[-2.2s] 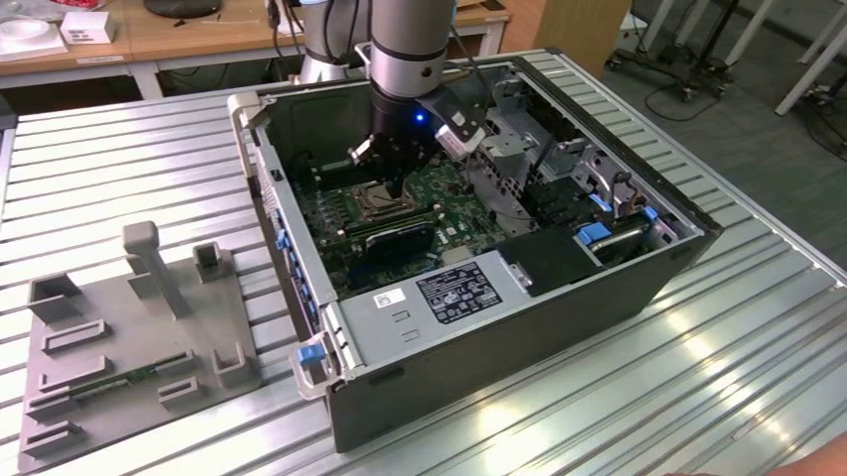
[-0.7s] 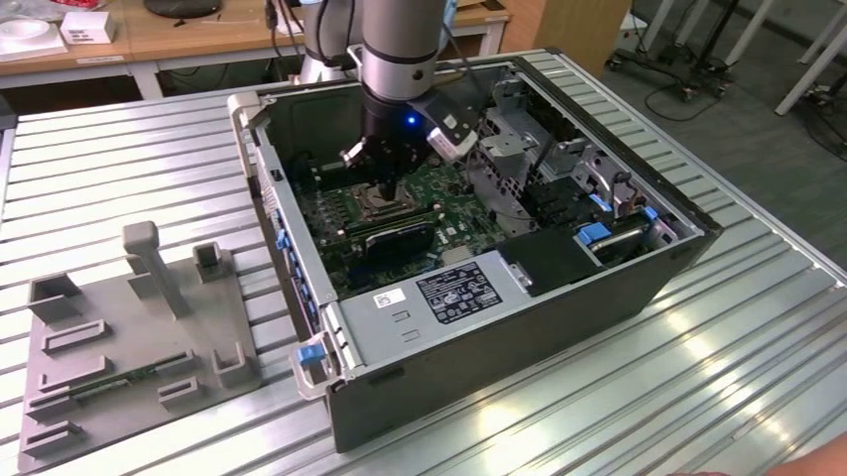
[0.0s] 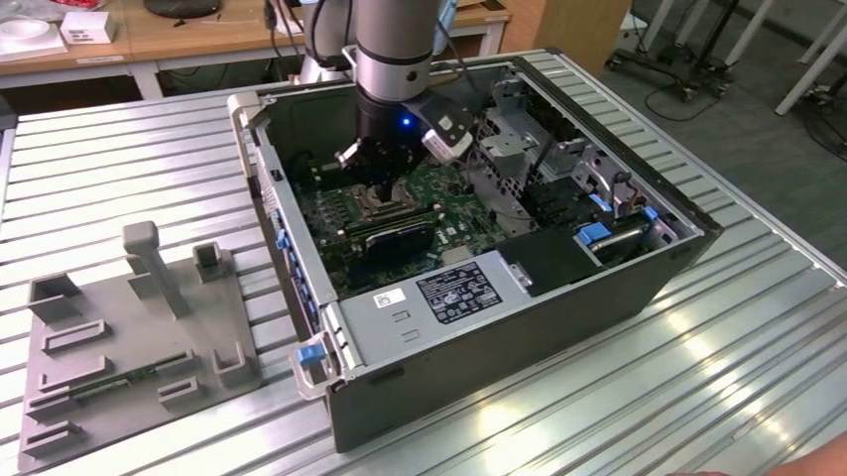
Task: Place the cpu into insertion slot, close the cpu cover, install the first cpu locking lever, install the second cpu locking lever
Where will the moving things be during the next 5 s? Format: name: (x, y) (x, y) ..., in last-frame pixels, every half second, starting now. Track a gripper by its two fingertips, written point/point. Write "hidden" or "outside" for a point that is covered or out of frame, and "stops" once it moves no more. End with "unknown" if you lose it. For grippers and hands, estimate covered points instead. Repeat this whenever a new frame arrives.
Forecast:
gripper: (386, 199)/(385, 199) (382, 200)/(382, 200) (380, 201)/(380, 201) (378, 202)/(378, 202) (377, 204)/(376, 204) (376, 207)/(376, 207) (376, 210)/(376, 210) (375, 212)/(375, 212) stops

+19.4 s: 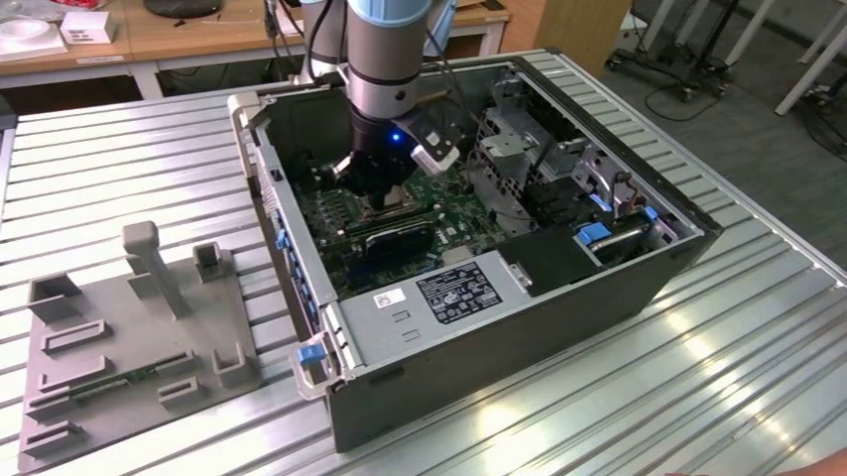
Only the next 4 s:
gripper: (379, 208)/(379, 208) (378, 204)/(378, 204) (378, 201)/(378, 201) (378, 200)/(378, 200) (378, 198)/(378, 198) (381, 196)/(381, 196) (384, 193)/(384, 193) (389, 190)/(389, 190) (390, 189)/(390, 189)

